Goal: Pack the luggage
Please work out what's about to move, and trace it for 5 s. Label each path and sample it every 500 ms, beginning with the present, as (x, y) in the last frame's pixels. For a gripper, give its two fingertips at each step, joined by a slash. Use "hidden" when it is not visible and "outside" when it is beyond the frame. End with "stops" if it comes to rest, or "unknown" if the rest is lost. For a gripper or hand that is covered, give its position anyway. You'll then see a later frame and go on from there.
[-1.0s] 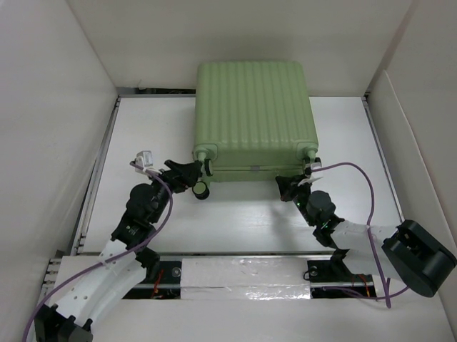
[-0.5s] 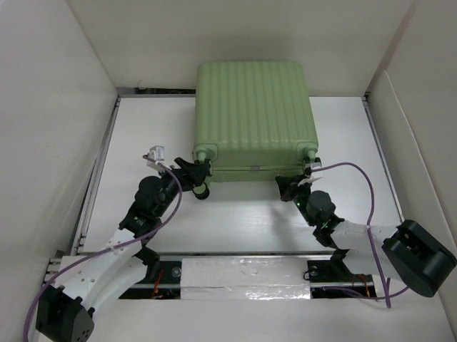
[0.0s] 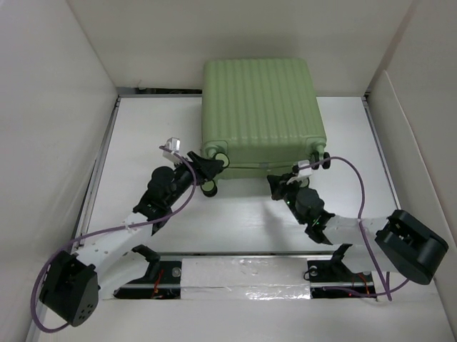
green hard-shell suitcase: (263, 120) (270, 121) (273, 121) stops
robot's left gripper: (214, 163)/(223, 161) (243, 174)/(253, 173) (235, 173)/(252, 172) (206, 184)/(209, 184) (216, 194)/(224, 194) (222, 179)/(230, 179) (226, 176)/(233, 176) (227, 174)/(230, 174) (227, 173)/(230, 173) (221, 169)/(223, 169) (209, 163)/(219, 161)
robot's right gripper: (267, 176)/(267, 176) (231, 185)/(231, 185) (214, 190)/(220, 187) (234, 213)/(234, 213) (251, 181)/(259, 177) (233, 181)/(252, 172) (226, 175)/(245, 167) (223, 172)/(240, 166) (226, 173)/(239, 169) (237, 179)/(250, 175) (236, 181)/(248, 176)

